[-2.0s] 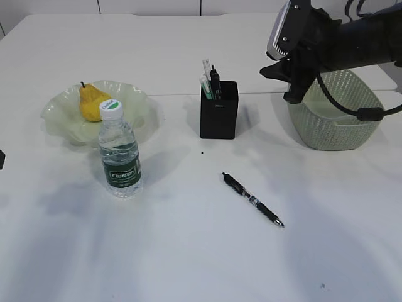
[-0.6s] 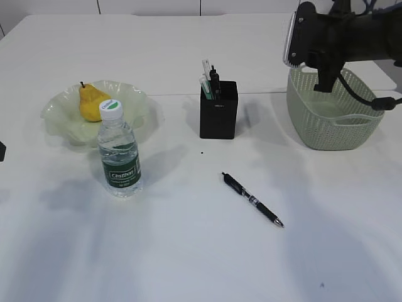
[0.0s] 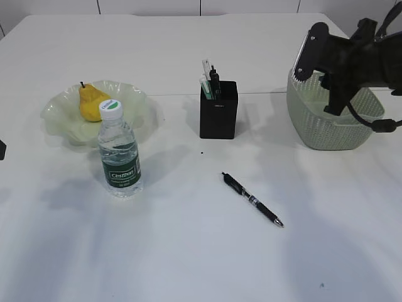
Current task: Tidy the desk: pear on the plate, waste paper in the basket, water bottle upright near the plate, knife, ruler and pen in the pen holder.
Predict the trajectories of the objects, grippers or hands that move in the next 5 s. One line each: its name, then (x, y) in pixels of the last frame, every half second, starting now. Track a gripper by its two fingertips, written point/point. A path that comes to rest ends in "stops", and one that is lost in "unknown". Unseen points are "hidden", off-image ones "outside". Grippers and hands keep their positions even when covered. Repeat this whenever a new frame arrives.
black pen: (252, 199) (252, 199) (252, 199) (252, 199) (252, 199) (252, 199) (252, 199) (252, 199) (252, 199) (253, 198) (253, 152)
robot's right gripper: (324, 78)/(331, 62) (284, 85)/(294, 71) (292, 131)/(304, 119) (274, 155)/(285, 145) (254, 182)/(265, 173) (240, 190)/(254, 178) (238, 198)/(252, 186) (239, 200)/(253, 188) (239, 199)/(251, 188) (244, 196)/(248, 192) (243, 148)/(247, 145)

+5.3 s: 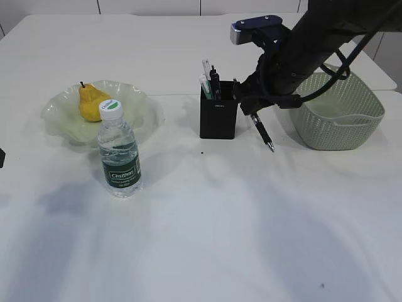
black pen: (254, 115) (237, 71) (233, 73) (229, 75) (225, 80) (221, 89) (218, 96) stops
robot's right gripper: (245, 110)/(250, 108) (233, 61)/(238, 60) (229, 44)/(235, 43) (226, 59)/(231, 58) (221, 74)/(226, 73) (212, 78)/(225, 76) (209, 67)/(227, 64) (206, 52)/(225, 49) (244, 54)/(266, 50) (285, 91)/(309, 84) (328, 121)/(355, 111)

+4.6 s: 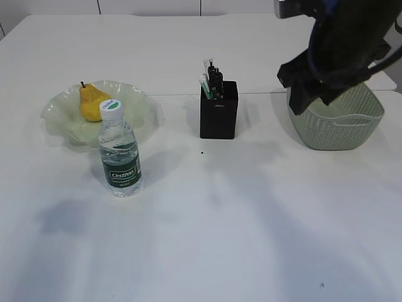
robot's right gripper: (296, 108)/(321, 100) (339, 105)/(368, 95) (391, 71)/outside outside outside stops

